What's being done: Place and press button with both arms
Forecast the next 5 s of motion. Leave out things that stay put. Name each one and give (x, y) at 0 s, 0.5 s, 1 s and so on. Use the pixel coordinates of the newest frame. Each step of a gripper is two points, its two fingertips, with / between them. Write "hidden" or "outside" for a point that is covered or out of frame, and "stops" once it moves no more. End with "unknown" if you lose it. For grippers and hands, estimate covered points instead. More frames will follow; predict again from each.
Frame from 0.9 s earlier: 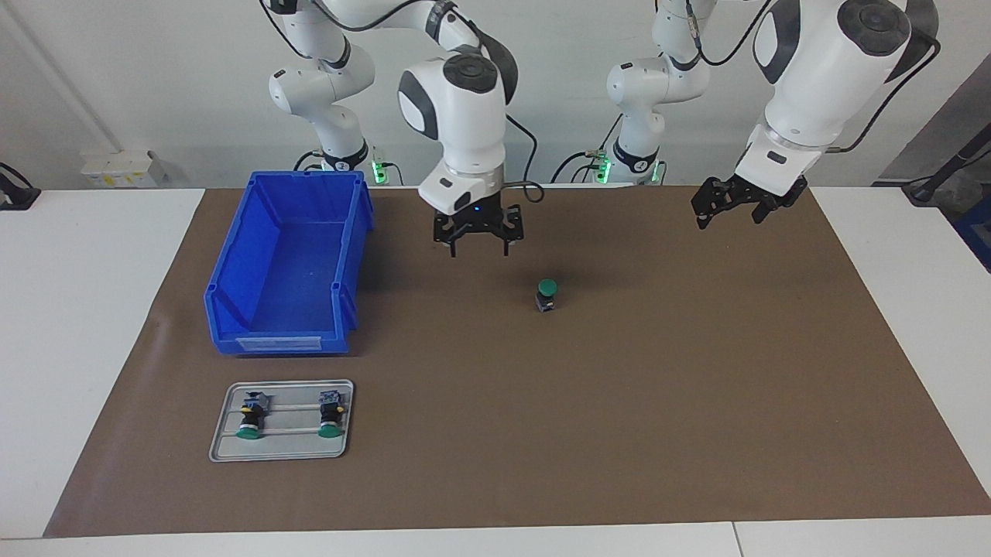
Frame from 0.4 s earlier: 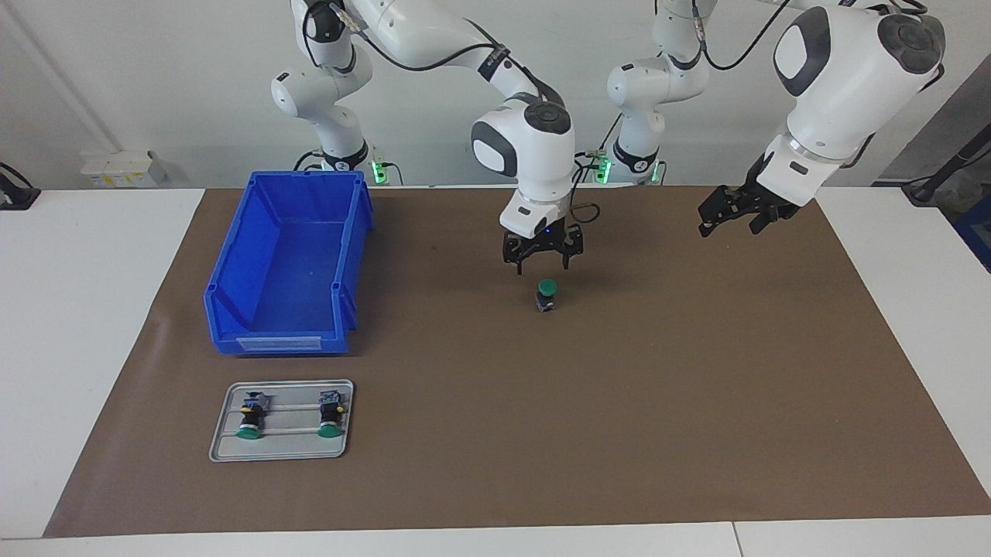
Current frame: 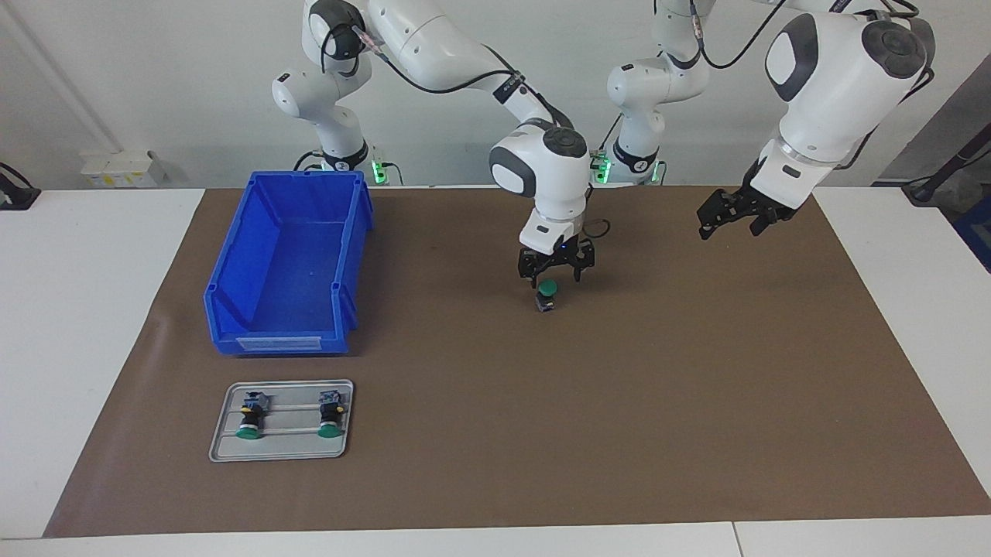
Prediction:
green push button: (547, 294) (547, 294) (552, 297) (552, 297) (535, 300) (390, 290) (282, 280) (279, 286) (287, 292) stops
robot's left gripper: (706, 234)/(754, 230) (711, 239)/(759, 234) (718, 239)/(767, 234) (730, 219)/(781, 213) (732, 209)/(784, 203) stops
robot's right gripper: (534, 290)/(573, 284) (530, 295)/(566, 289) (543, 297)/(556, 295) (543, 298)/(556, 296) (527, 302)/(542, 302) (382, 291)/(401, 292) (268, 284)/(287, 283) (277, 288)/(293, 287) (288, 299)/(302, 298) (270, 296)/(304, 295) (221, 241)/(272, 245)

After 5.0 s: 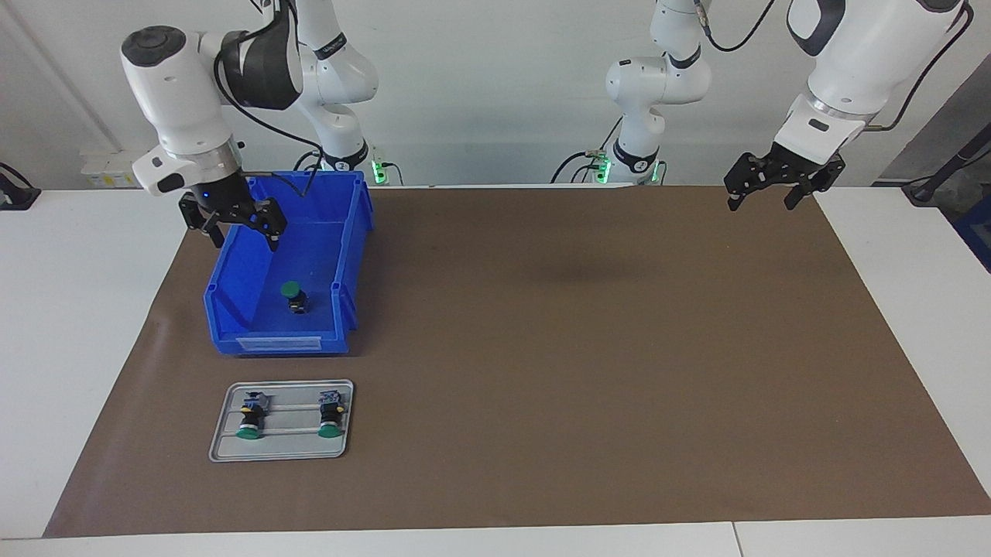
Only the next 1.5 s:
robot's right gripper: (217, 236)/(269, 241) (183, 190)/(239, 197) (193, 202)/(248, 209) (191, 181)/(248, 188)

